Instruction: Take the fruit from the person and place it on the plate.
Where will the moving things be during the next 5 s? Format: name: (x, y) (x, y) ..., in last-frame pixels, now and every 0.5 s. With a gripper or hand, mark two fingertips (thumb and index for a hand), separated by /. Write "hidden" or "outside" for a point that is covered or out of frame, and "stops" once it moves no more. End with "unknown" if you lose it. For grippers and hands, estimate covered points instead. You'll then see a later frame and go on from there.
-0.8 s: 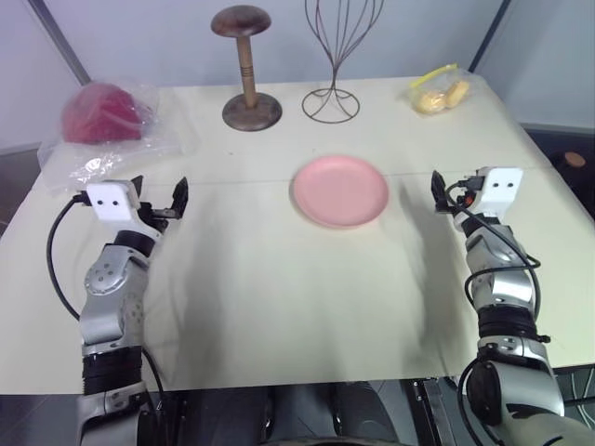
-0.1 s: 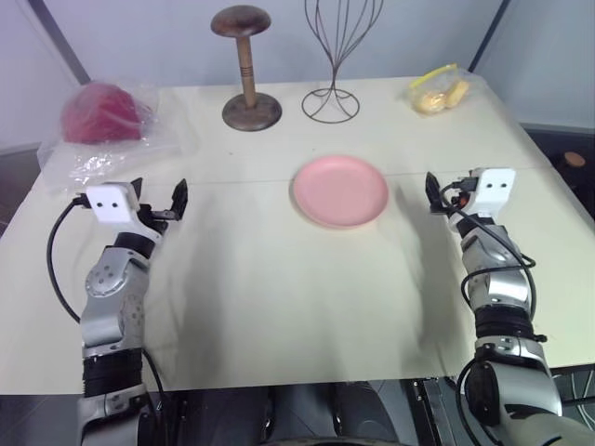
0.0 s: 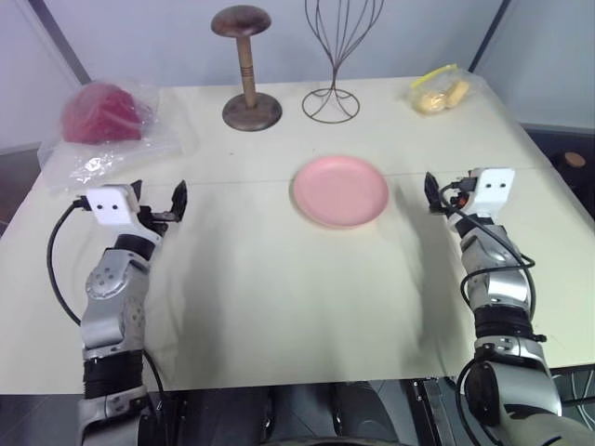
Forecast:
red and yellow toy strawberry: hidden hidden (372, 115) (321, 127) (286, 136) (285, 134) (290, 137) (287, 142) (299, 155) (327, 162) (327, 144)
left gripper: (141, 179)/(184, 180) (140, 177)/(183, 178) (138, 175)/(182, 176) (135, 172)/(180, 174) (138, 154)/(183, 163) (153, 158)/(194, 172) (232, 149)/(266, 165) (268, 143)/(292, 157) (289, 155)/(306, 165) (320, 159)/(338, 177) (321, 139)/(346, 162)
right gripper: (427, 172)/(471, 170) (426, 170)/(471, 168) (425, 167)/(470, 166) (425, 167)/(470, 165) (417, 173)/(458, 168) (387, 205)/(414, 180) (373, 207)/(397, 177) stops
human hand: outside outside (387, 111)/(354, 102) (335, 125)/(303, 116) (300, 133)/(268, 124) (300, 130)/(268, 120) (305, 133)/(275, 123) (301, 140)/(271, 128) (405, 138)/(385, 127) outside outside

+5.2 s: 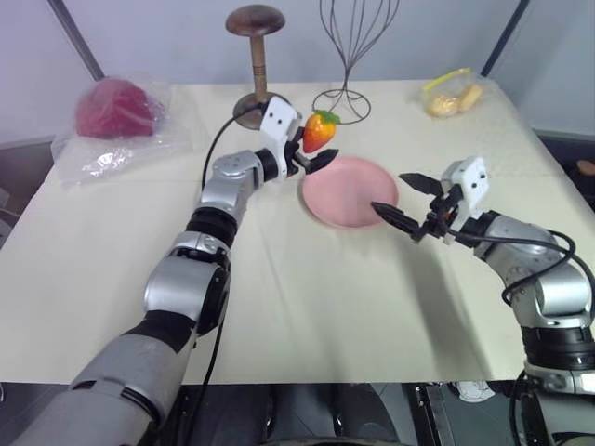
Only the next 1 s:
red and yellow toy strawberry: (319, 131) (322, 154) (323, 184)
left gripper: (311, 127)/(339, 150) (319, 139)/(346, 166) (325, 154)/(351, 186)

